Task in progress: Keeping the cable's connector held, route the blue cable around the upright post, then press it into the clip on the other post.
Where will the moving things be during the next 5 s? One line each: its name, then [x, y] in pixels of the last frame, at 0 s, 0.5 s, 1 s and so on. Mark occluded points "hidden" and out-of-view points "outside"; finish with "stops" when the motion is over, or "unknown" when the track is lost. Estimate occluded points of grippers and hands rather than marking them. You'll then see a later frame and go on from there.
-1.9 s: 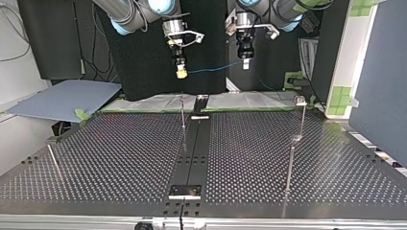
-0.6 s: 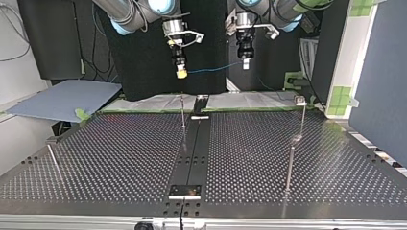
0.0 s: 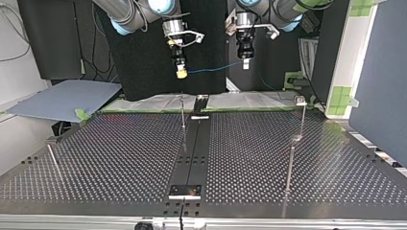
blue cable with connector: [240, 63] [240, 63] [240, 63] [242, 61] [243, 62] [245, 64] [250, 68] [256, 80] [265, 99] [274, 118] [282, 136]
robot's left gripper: [245, 67] [245, 66] [245, 66] [251, 65] [251, 64] [254, 67] [264, 68] [270, 83] [287, 99] [301, 119] [328, 146]
robot's right gripper: [182, 73] [182, 73] [182, 73] [185, 66] [184, 61] [187, 71] [194, 84] [193, 96] [195, 108] [199, 123] [200, 142]

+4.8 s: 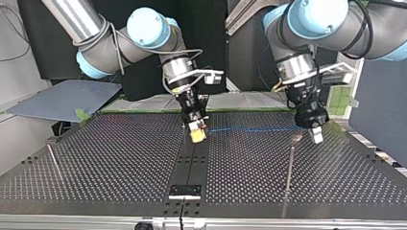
blue cable with connector: [280, 129] [286, 147] [289, 158] [290, 164] [282, 160] [275, 158] [269, 154] [265, 153] [262, 149] [258, 143] [255, 140]
robot's left gripper: [318, 139] [336, 160] [347, 173] [335, 175] [314, 168] [313, 168] [297, 160] [287, 154] stops
robot's right gripper: [200, 134] [201, 148] [209, 153] [212, 153] [213, 148] [217, 135] [216, 129] [213, 121] [211, 108] [209, 94] [203, 84]

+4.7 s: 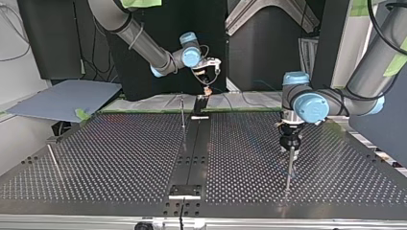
blue cable with connector: [256, 141] [255, 139] [253, 137] [251, 134] [249, 133] [248, 131] stops
robot's right gripper: [208, 89] [201, 79] [191, 73] [183, 70] [175, 73] [170, 73] [164, 63] [161, 64] [158, 77] [161, 76] [162, 75]

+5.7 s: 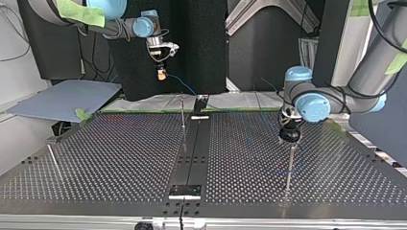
robot's left gripper: [288, 144] [289, 141] [292, 143] [294, 139] [295, 139] [295, 130] [295, 127] [296, 119] [298, 118] [302, 119] [313, 125]

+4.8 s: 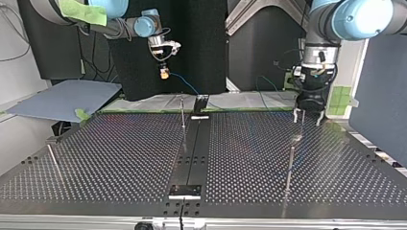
robot's left gripper: [307, 120] [320, 132] [315, 140] [307, 129] [306, 131] [311, 138] [308, 137] [307, 136] [312, 134] [310, 133] [307, 134]

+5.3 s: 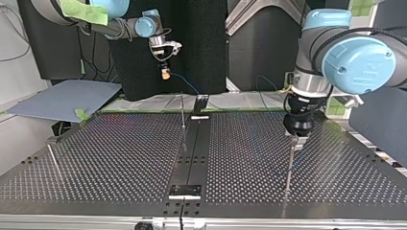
robot's left gripper: [293, 140] [264, 147] [265, 151] [261, 157] [258, 150] [260, 152] [259, 147] [257, 141] [253, 134] [254, 130] [252, 127]

